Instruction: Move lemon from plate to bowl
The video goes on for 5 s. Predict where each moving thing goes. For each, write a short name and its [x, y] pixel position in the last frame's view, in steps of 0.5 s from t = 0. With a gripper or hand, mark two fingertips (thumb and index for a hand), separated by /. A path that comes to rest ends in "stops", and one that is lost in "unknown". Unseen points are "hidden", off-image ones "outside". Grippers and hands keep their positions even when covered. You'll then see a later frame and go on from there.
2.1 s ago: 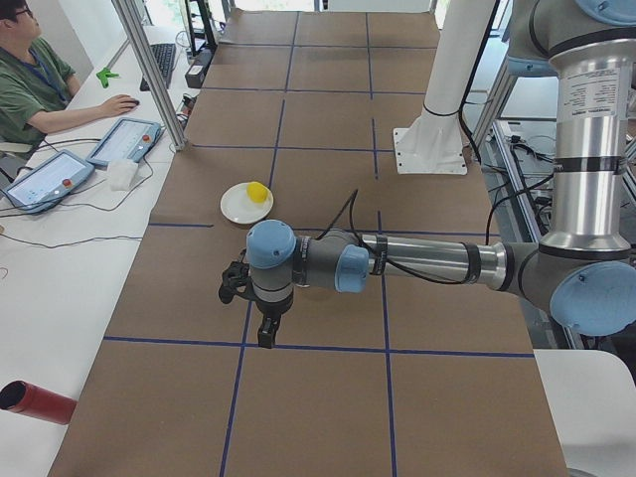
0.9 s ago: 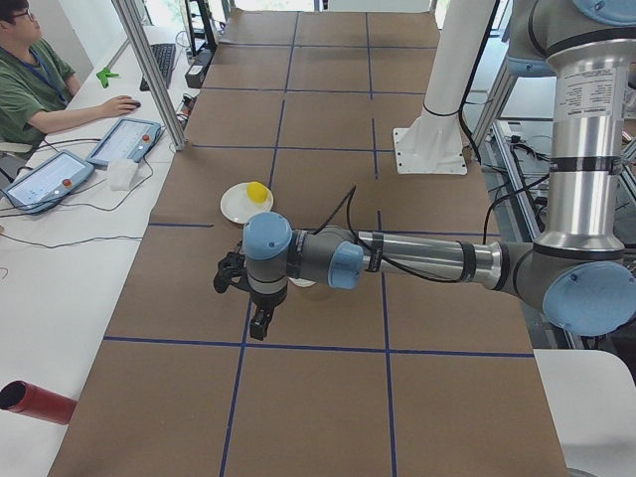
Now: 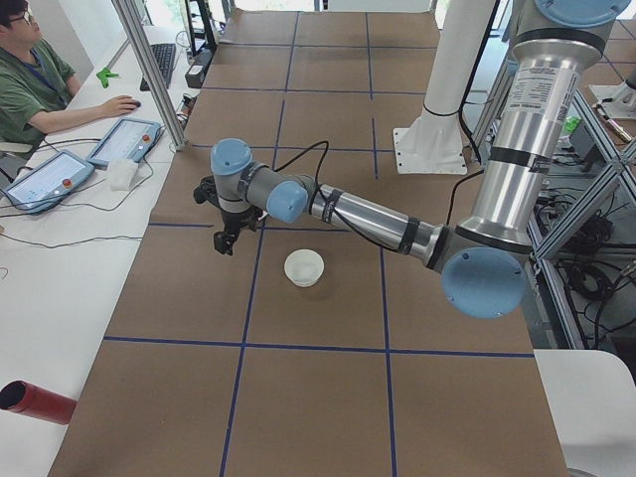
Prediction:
yellow lemon: hidden hidden hidden [257, 192] [257, 192] [259, 192] [253, 192] [243, 192] [235, 194] [261, 215] [282, 234]
robot's left gripper: [230, 252]/[252, 230] [241, 212]/[260, 195] [250, 191]/[267, 175] [245, 195]/[260, 179] [246, 198]/[261, 182] [252, 200]/[267, 185] [253, 200]/[263, 188] [239, 201]/[248, 188] [236, 204]/[239, 189] [258, 223]/[257, 206] [289, 251]/[289, 233]

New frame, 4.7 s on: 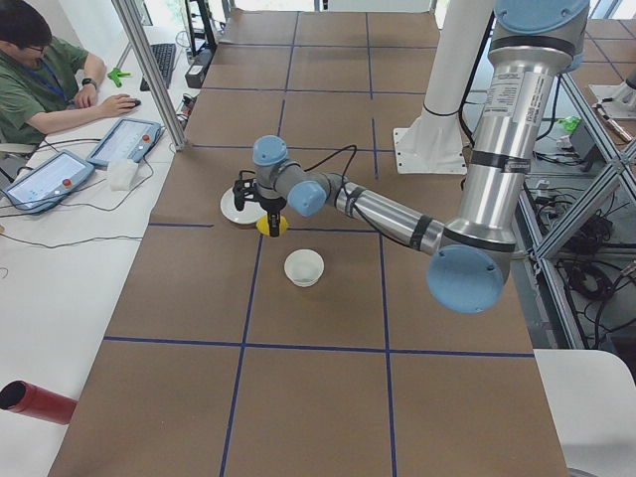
yellow lemon: [272, 225] [289, 241] [302, 256] [303, 264] [305, 272] [305, 272] [305, 272] hidden hidden hidden hidden
human hand on the right: [126, 97]/[137, 100] [118, 89]/[127, 92] [110, 82]/[118, 86] [104, 81]/[112, 86] [98, 81]/[105, 85] [98, 82]/[105, 86] [97, 84]/[105, 87] [97, 84]/[105, 87] [97, 83]/[105, 86] [99, 81]/[106, 80] [100, 81]/[106, 78]
human hand on the left: [75, 103]/[81, 108] [73, 100]/[79, 105] [72, 98]/[78, 102] [70, 97]/[76, 101] [68, 95]/[74, 99] [70, 96]/[76, 100] [72, 97]/[78, 100] [73, 97]/[79, 100] [74, 96]/[79, 100] [76, 94]/[82, 99] [84, 88]/[89, 93]
robot's left gripper: [274, 235]/[273, 218] [295, 260]/[295, 241] [305, 267]/[305, 249] [304, 272]/[304, 254] [303, 271]/[304, 246] [281, 283]/[289, 258] [269, 323]/[282, 293] [294, 350]/[304, 315] stops

